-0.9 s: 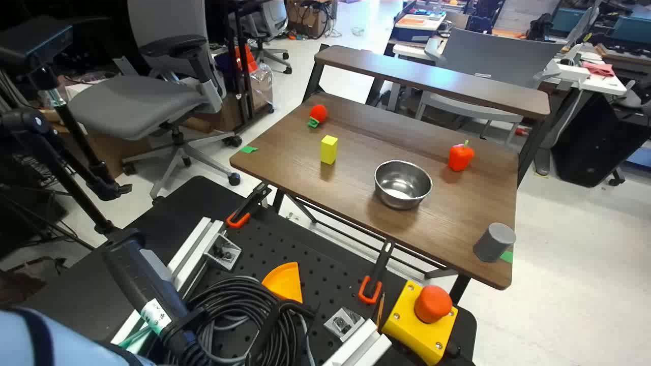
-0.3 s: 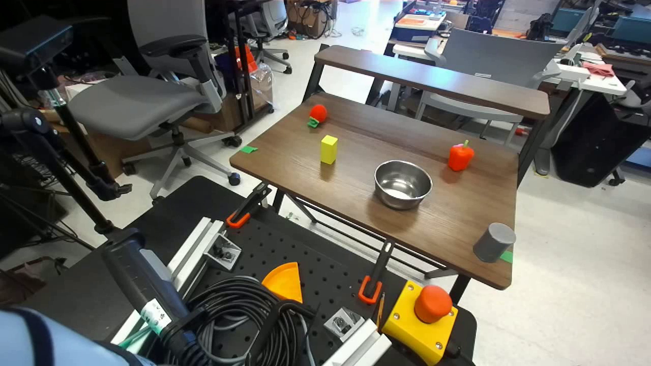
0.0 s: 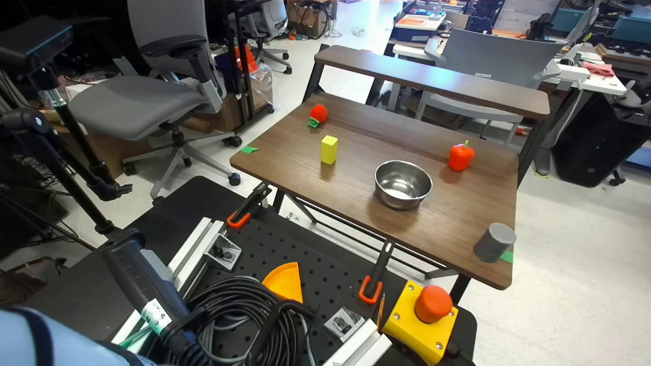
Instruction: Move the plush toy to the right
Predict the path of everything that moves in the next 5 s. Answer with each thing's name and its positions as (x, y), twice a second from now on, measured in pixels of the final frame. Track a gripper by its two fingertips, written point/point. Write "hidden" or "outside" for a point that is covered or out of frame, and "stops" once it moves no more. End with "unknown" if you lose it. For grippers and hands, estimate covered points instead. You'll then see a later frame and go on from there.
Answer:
red plush toy with green leaves: (317, 115) (317, 115) (317, 115) (317, 115) (317, 115) (317, 115) (317, 110) (315, 96) (342, 100) (376, 108) (381, 130)
black robot gripper: outside outside outside (301, 68)/(325, 77) (304, 92)/(327, 100) (307, 107)/(328, 113) (309, 108)/(325, 113) (310, 94)/(320, 99) (337, 99)/(346, 104) (371, 108)/(380, 114) (376, 130)/(386, 135)

